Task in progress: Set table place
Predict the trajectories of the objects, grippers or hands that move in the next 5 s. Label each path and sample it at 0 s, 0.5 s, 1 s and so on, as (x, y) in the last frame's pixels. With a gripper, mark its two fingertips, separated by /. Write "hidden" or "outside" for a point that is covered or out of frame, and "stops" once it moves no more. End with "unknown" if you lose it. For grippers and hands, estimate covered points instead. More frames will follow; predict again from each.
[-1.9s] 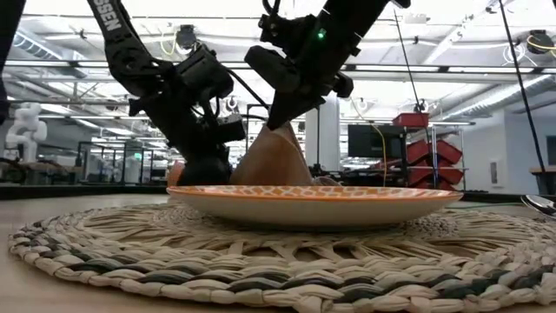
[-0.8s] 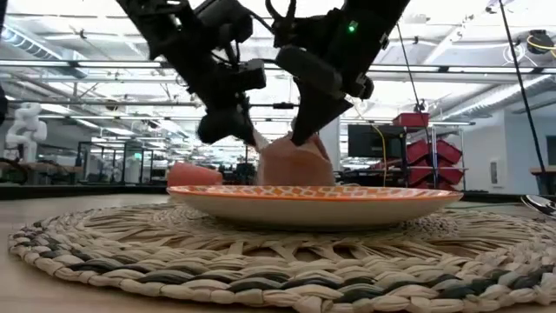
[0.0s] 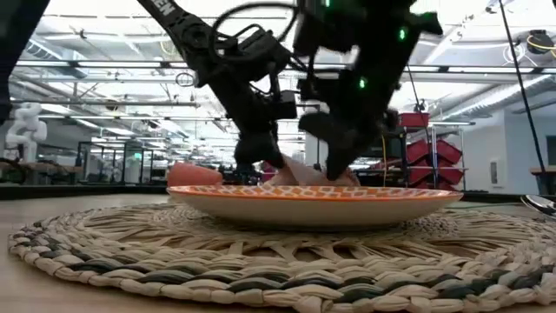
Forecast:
beige cloth napkin: (306, 181) (312, 183) (314, 184) (314, 189) hidden hidden hidden hidden hidden hidden (215, 195)
left gripper: (279, 169)/(283, 166) (287, 174)/(291, 171) (287, 174)/(291, 172) (285, 177)/(290, 174) (285, 184)/(291, 180) (293, 176)/(297, 173) (272, 180)/(279, 177) (244, 188)/(253, 186) (229, 195)/(239, 193) (227, 196)/(235, 194) (191, 196)/(198, 194)
right gripper: (328, 177)/(334, 180) (337, 172)/(344, 174) (364, 182)/(372, 185) (367, 184)/(379, 186) (358, 161)/(376, 161) (349, 157)/(361, 160) (342, 158)/(351, 162) (335, 159)/(343, 164) (326, 162)/(333, 166) (314, 155)/(320, 158) (326, 100)/(331, 106)

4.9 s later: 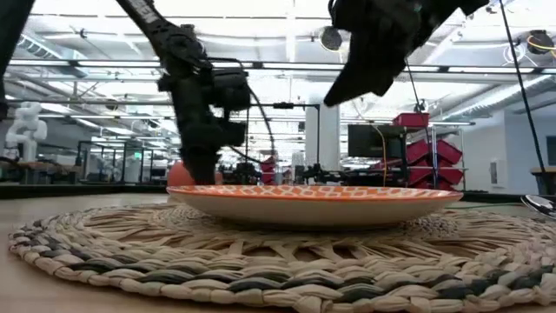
beige cloth napkin: (226, 195) (171, 195) (125, 196) (116, 197) (116, 197) (116, 197) (116, 197) (107, 198) (94, 200) (88, 199) (87, 199)
orange patterned plate: (314, 205) (314, 205) (314, 205) (314, 205) (314, 205) (314, 205) (314, 205) (310, 205) (299, 203) (280, 201) (266, 199)
round woven placemat: (308, 252) (308, 252) (308, 252) (308, 252) (308, 252) (308, 252) (308, 252) (304, 250) (291, 245) (267, 236) (252, 230)
left gripper: (203, 196)/(210, 194) (141, 197)/(148, 195) (80, 199)/(86, 198) (84, 156)/(90, 153) (97, 59)/(124, 52) (78, 132)/(91, 128) (70, 190)/(78, 186) (53, 202)/(66, 200) (37, 203)/(52, 201) (55, 197)/(66, 194) (66, 147)/(106, 141)
right gripper: (324, 102)/(329, 107) (332, 95)/(337, 100) (338, 88)/(344, 93) (318, 89)/(324, 95) (288, 94)/(295, 101) (230, 130)/(236, 136) (224, 182)/(236, 185) (214, 195)/(225, 197) (201, 195)/(210, 196) (192, 194)/(201, 196) (190, 193)/(199, 195)

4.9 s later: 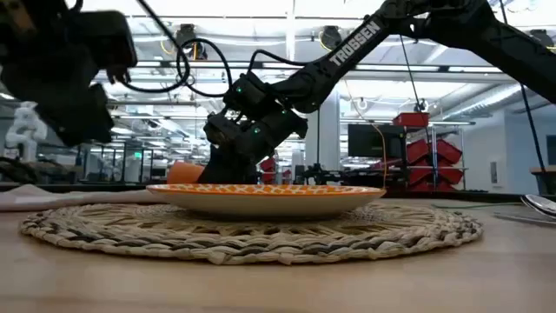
orange patterned plate: (266, 199) (266, 199) (266, 199) (266, 199) (266, 199) (266, 199) (266, 199) (266, 199) (274, 199) (287, 200) (303, 201)
round woven placemat: (252, 230) (252, 230) (252, 230) (252, 230) (252, 230) (252, 230) (252, 230) (252, 230) (267, 228) (289, 228) (315, 232)
left gripper: (69, 146)/(108, 142) (54, 149)/(100, 137) (45, 150)/(96, 135) (45, 150)/(96, 135) (45, 150)/(96, 135) (51, 149)/(106, 134) (65, 151)/(122, 153) (90, 179)/(109, 177) (86, 199)/(97, 196) (74, 211)/(86, 208) (77, 212)/(87, 208)
right gripper: (190, 193)/(199, 195) (187, 192)/(197, 194) (182, 190)/(192, 193) (174, 181)/(182, 186) (164, 154)/(170, 160) (176, 160)/(182, 166) (178, 173)/(184, 178) (198, 190)/(208, 193) (226, 194)/(236, 196) (253, 194)/(262, 196) (275, 195)/(283, 196)

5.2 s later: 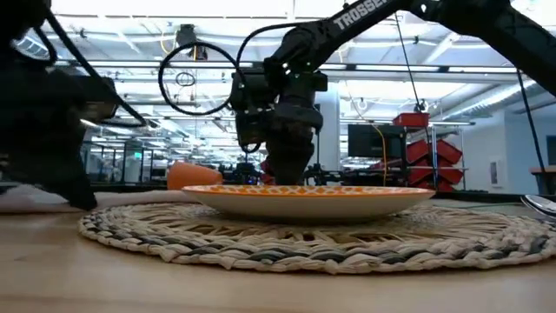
beige cloth napkin: (89, 200) (104, 197) (103, 198) (103, 198) (102, 199) (101, 199) (97, 200) (97, 200) (97, 200) (96, 201) (93, 203)
orange patterned plate: (308, 202) (286, 199) (286, 199) (284, 200) (297, 201) (320, 202) stops
round woven placemat: (323, 234) (282, 223) (282, 223) (285, 228) (305, 231) (334, 232) stops
left gripper: (87, 210)/(96, 206) (89, 208)/(97, 204) (86, 208)/(95, 204) (86, 208)/(95, 204) (86, 208)/(95, 205) (86, 210)/(95, 205) (86, 169)/(95, 164) (39, 175)/(62, 166) (21, 196)/(50, 184) (34, 200)/(55, 193) (34, 203)/(49, 201)
right gripper: (281, 195)/(290, 196) (255, 176)/(261, 177) (310, 178)/(317, 182) (353, 195)/(364, 197) (356, 181)/(365, 185) (350, 155)/(356, 161) (332, 134)/(337, 139) (323, 130)/(328, 135) (320, 148)/(326, 154) (314, 156)/(320, 162) (280, 156)/(286, 162)

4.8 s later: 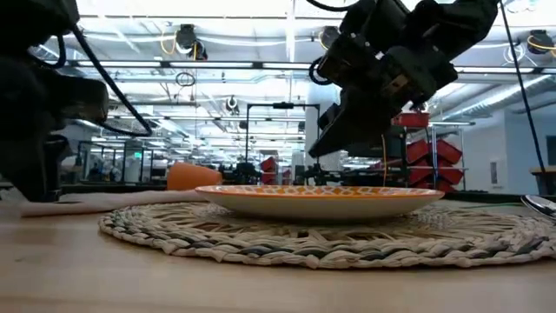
beige cloth napkin: (94, 203) (91, 204) (89, 205) (82, 205) (72, 203) (71, 203) (74, 204) stops
orange patterned plate: (320, 202) (320, 202) (320, 202) (304, 201) (295, 200) (294, 200) (294, 200) (303, 201) (319, 203) (343, 207) (371, 212)
round woven placemat: (334, 232) (334, 232) (334, 232) (319, 229) (308, 228) (307, 228) (307, 228) (316, 233) (332, 242) (347, 255) (360, 264)
left gripper: (40, 203)/(56, 200) (26, 205)/(40, 202) (17, 206)/(30, 203) (17, 205)/(31, 203) (3, 205)/(6, 202) (0, 199)/(1, 194) (0, 190)/(3, 185) (3, 193)/(10, 188) (7, 203)/(20, 200) (9, 208)/(23, 205) (3, 209)/(17, 206)
right gripper: (308, 153)/(314, 158) (238, 161)/(244, 167) (184, 181)/(190, 186) (163, 189)/(174, 195) (154, 191)/(168, 196) (165, 186)/(176, 191) (180, 179)/(188, 184) (202, 182)/(209, 186) (226, 190)/(236, 193) (237, 195)/(247, 197) (237, 186)/(245, 188)

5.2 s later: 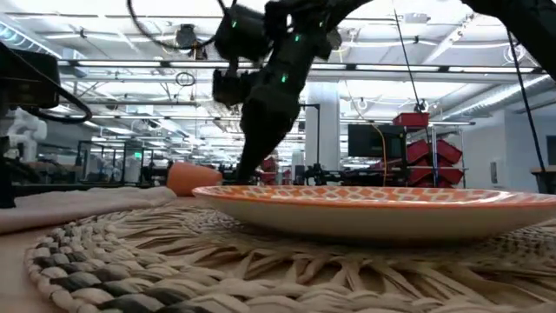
metal fork: hidden hidden hidden hidden hidden hidden hidden hidden hidden (443, 168) (399, 152)
left gripper: (0, 209)/(14, 206) (0, 195)/(0, 185) (0, 190)/(4, 179) (3, 183)/(23, 179) (23, 181)/(42, 175) (35, 180)/(52, 172) (39, 179)/(56, 169) (46, 171)/(58, 164) (46, 169)/(58, 163) (59, 148)/(69, 143) (76, 119)/(97, 111)
right gripper: (236, 180)/(243, 183) (259, 180)/(266, 182) (286, 185)/(295, 187) (372, 176)/(378, 177) (472, 185)/(479, 186) (505, 195)/(514, 196) (512, 208)/(523, 210) (514, 215)/(524, 217) (516, 216)/(522, 217) (474, 186)/(481, 187) (411, 156)/(419, 157)

